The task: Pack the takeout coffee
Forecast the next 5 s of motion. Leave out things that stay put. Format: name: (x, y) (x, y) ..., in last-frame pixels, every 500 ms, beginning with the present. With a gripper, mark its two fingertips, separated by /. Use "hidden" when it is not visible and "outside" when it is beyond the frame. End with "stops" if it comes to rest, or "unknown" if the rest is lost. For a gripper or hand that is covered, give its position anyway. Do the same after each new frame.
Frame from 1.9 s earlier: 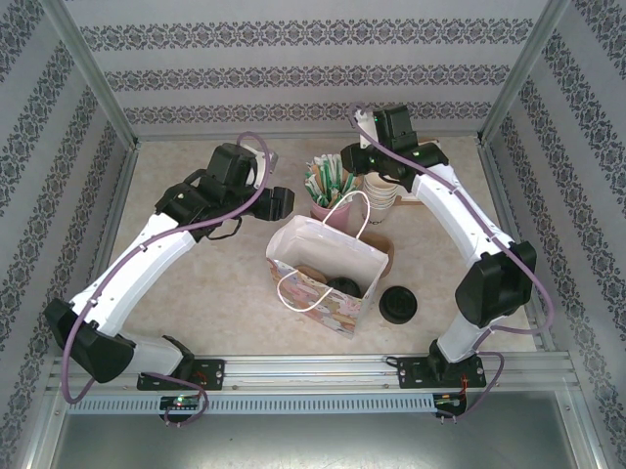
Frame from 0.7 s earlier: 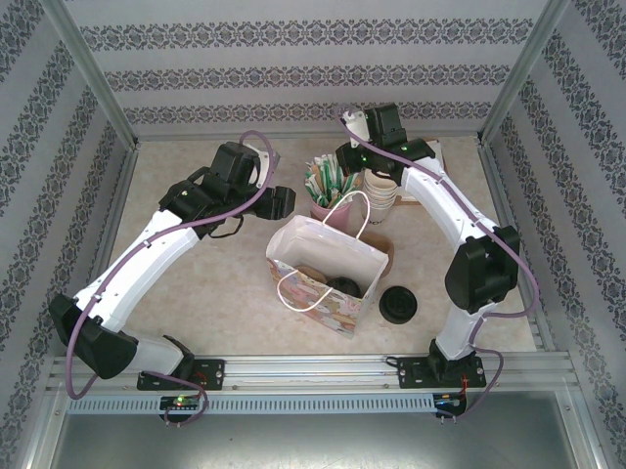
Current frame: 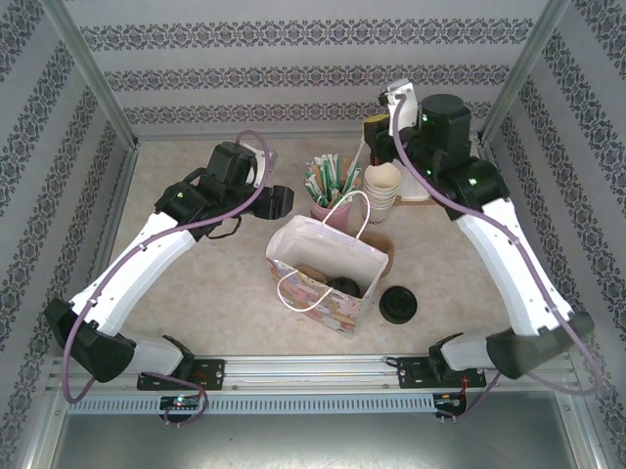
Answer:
white wrapped straw: (354, 164) (382, 154) (352, 218) (312, 252) (335, 273) (339, 277) stops
robot's left gripper: (265, 192)/(289, 198) (261, 193)/(286, 198) (257, 194)/(282, 197) (259, 197)/(283, 200) (262, 202)/(284, 205) (263, 204)/(285, 212) (261, 207)/(282, 216) (257, 211)/(279, 220) (256, 212)/(278, 220) stops
robot's right gripper: (366, 123)/(367, 123) (417, 136)/(417, 135) (379, 199)/(380, 198) (318, 224)/(328, 215) (357, 175)/(378, 165) (426, 144)/(445, 151) (413, 158)/(431, 165) (406, 158)/(423, 164) (405, 163)/(419, 168) (410, 169)/(414, 171) (417, 154)/(417, 155)

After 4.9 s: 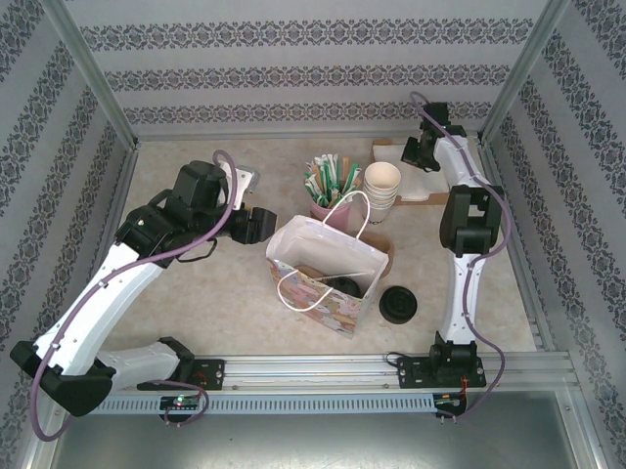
white paper napkin: (412, 168) (430, 127) (388, 121) (308, 202) (293, 233) (307, 237) (309, 243) (313, 245) (313, 249) (309, 248) (315, 255)
robot's left gripper: (252, 212)/(274, 220) (251, 211)/(273, 219) (257, 214)/(280, 223) (261, 223)/(283, 230) (264, 225)/(286, 231) (263, 224)/(285, 230) (263, 223)/(285, 230) (259, 219)/(281, 226) (255, 216)/(278, 223) stops
robot's right gripper: (414, 161)/(414, 161) (443, 118)/(444, 118) (413, 119)/(415, 119) (323, 199)/(323, 198) (311, 224)/(312, 224) (317, 243)/(318, 243) (314, 250)/(315, 249) (320, 247)/(321, 247) (318, 253)/(319, 253) (302, 255)/(320, 245) (311, 233)/(327, 226)

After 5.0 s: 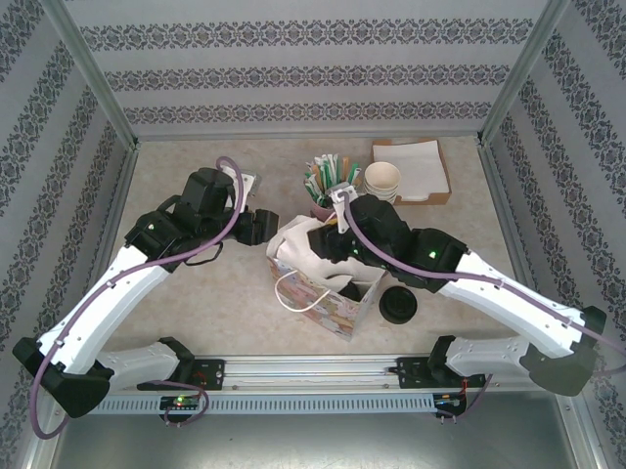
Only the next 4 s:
robot's left gripper: (253, 214)/(276, 221) (257, 198)/(282, 207) (234, 163)/(274, 170) (184, 165)/(224, 161) (183, 187)/(217, 186) (172, 198)/(207, 194) (179, 196)/(214, 193) (168, 210)/(203, 205) (177, 225)/(211, 222)
robot's right gripper: (312, 233)/(327, 226) (326, 211)/(347, 201) (400, 176)/(448, 172) (458, 207)/(493, 223) (422, 215)/(456, 221) (416, 211)/(450, 215) (411, 210)/(445, 213) stops

